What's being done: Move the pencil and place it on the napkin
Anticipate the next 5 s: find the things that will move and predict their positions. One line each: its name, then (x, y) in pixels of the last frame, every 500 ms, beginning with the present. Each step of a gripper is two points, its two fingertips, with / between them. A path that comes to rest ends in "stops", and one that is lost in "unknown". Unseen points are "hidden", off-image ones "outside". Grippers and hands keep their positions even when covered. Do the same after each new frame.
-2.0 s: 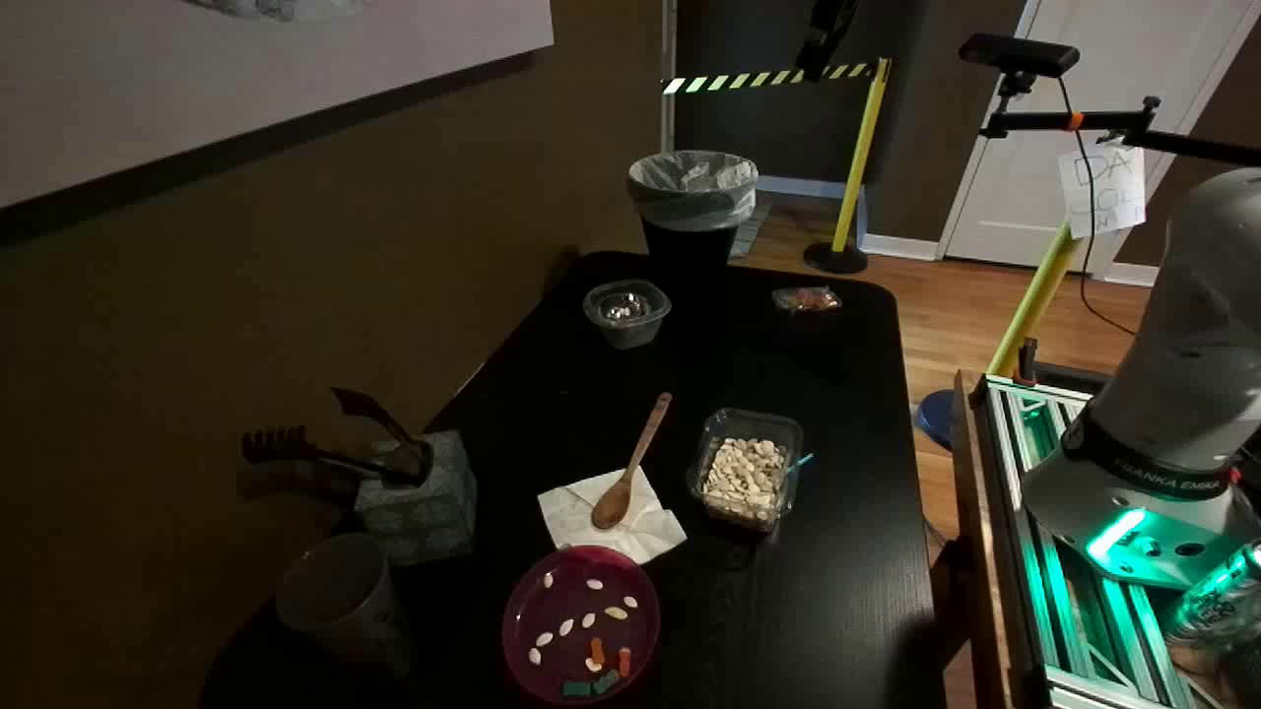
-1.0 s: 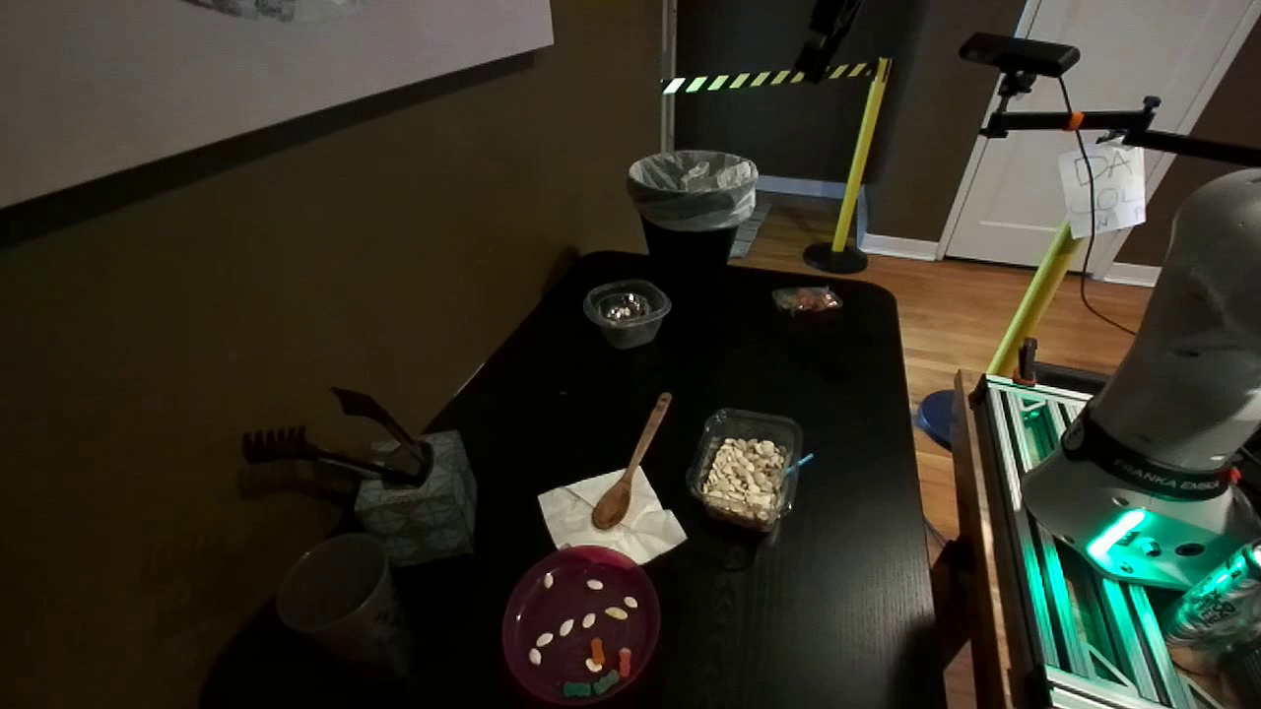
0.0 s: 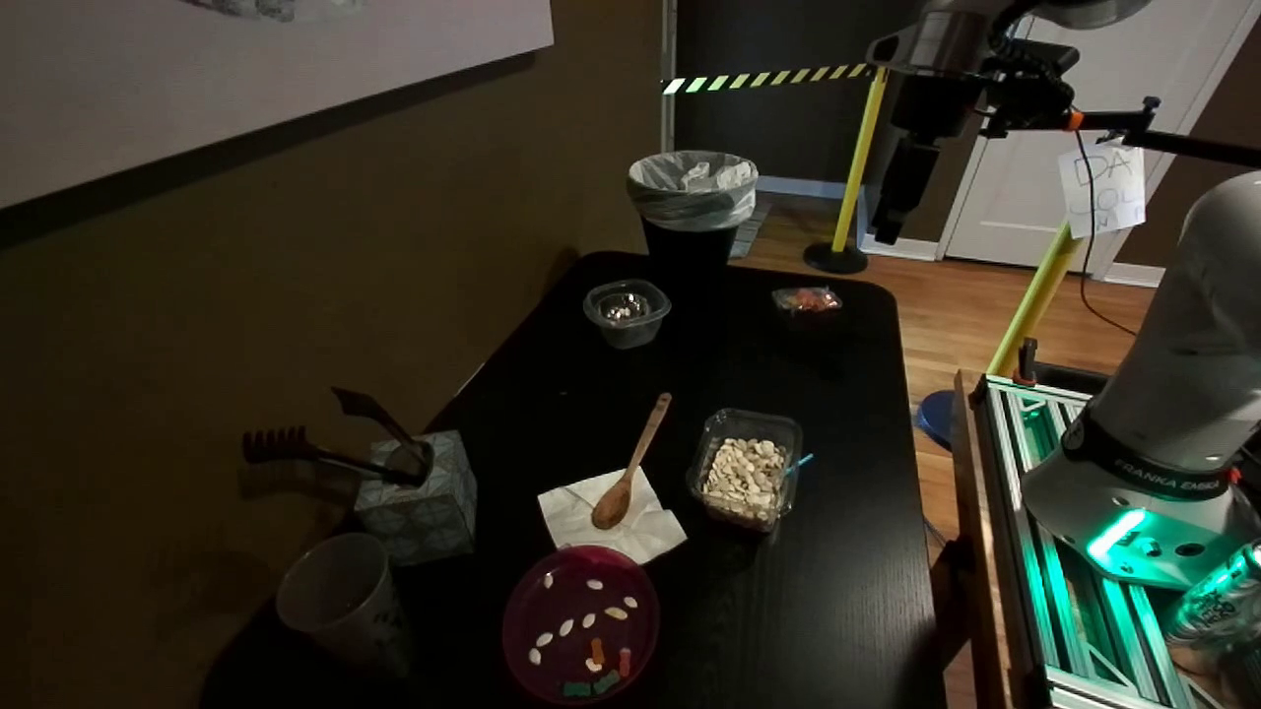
gripper: (879, 228)/(884, 243) (840, 274)/(849, 297) (827, 376)/(839, 409) (813, 371)/(822, 402) (794, 393)/(800, 414) (823, 388)/(832, 406) (821, 392)/(835, 412) (813, 416)/(840, 438) (816, 426)/(846, 448) (801, 427)/(834, 451) (785, 413)/(817, 444)

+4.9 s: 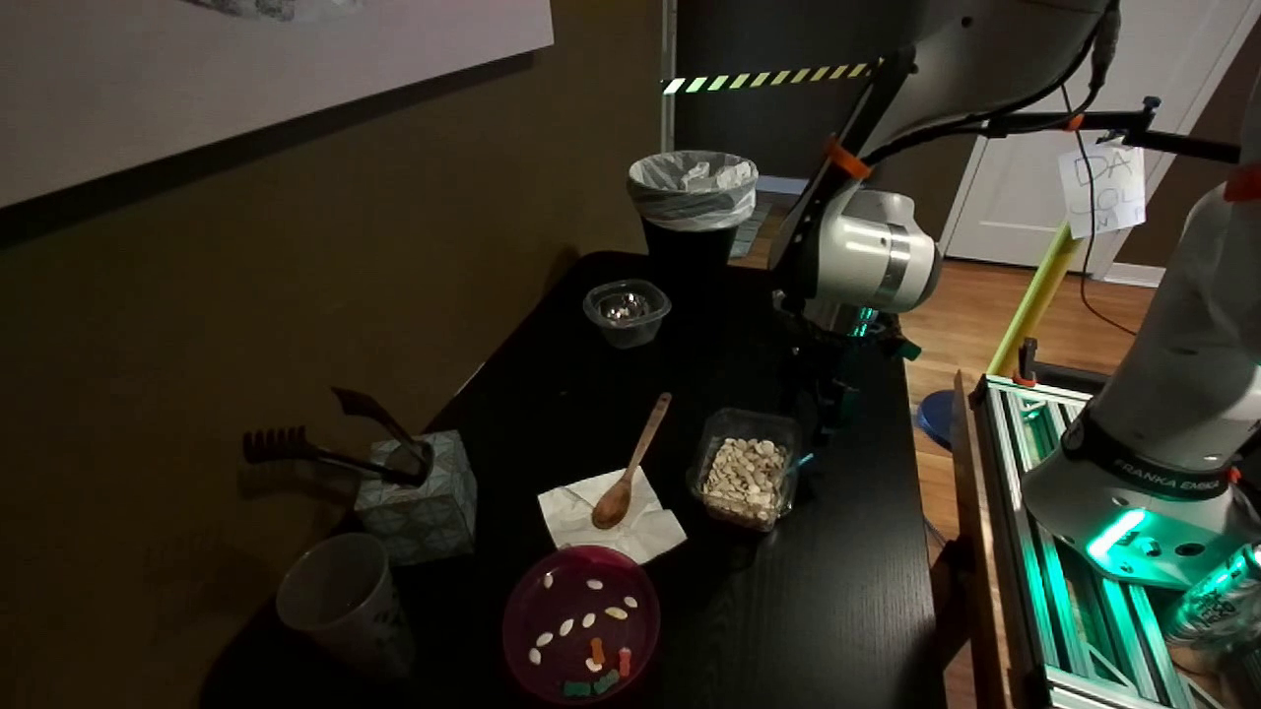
blue pencil: (772, 481) (772, 481) (772, 481) (773, 480) (776, 474) (779, 469) (789, 461) (789, 467) (805, 467) (848, 452) (807, 391)
clear container of seeds: (745, 469) (744, 469) (743, 469) (743, 468) (750, 455) (756, 442) (766, 432) (755, 438) stops
gripper: (785, 414)/(817, 444) (788, 412)/(821, 446) (796, 441)/(831, 474) (793, 457)/(813, 480) (793, 470)/(796, 473) (803, 457)/(806, 460) (839, 435)/(842, 439) (824, 445)/(828, 448) (825, 444)/(830, 446) (858, 432)/(864, 433) (840, 381)/(846, 382)

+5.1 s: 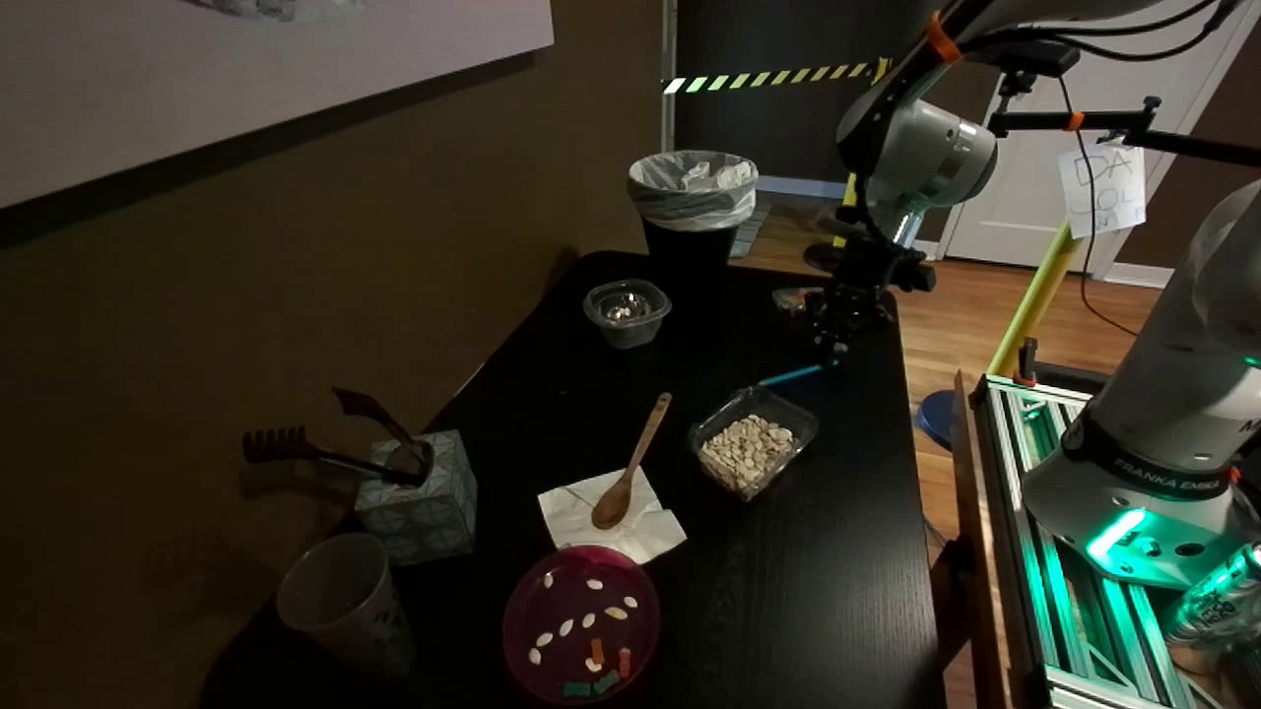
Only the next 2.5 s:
blue pencil: (794, 374) (716, 385) (696, 435) (677, 443) (661, 482) (668, 561)
gripper: (822, 366)/(827, 368) (752, 374)/(756, 377) (742, 411)/(747, 414) (733, 428)/(736, 431) (705, 462)/(705, 465) (679, 462)/(673, 478)

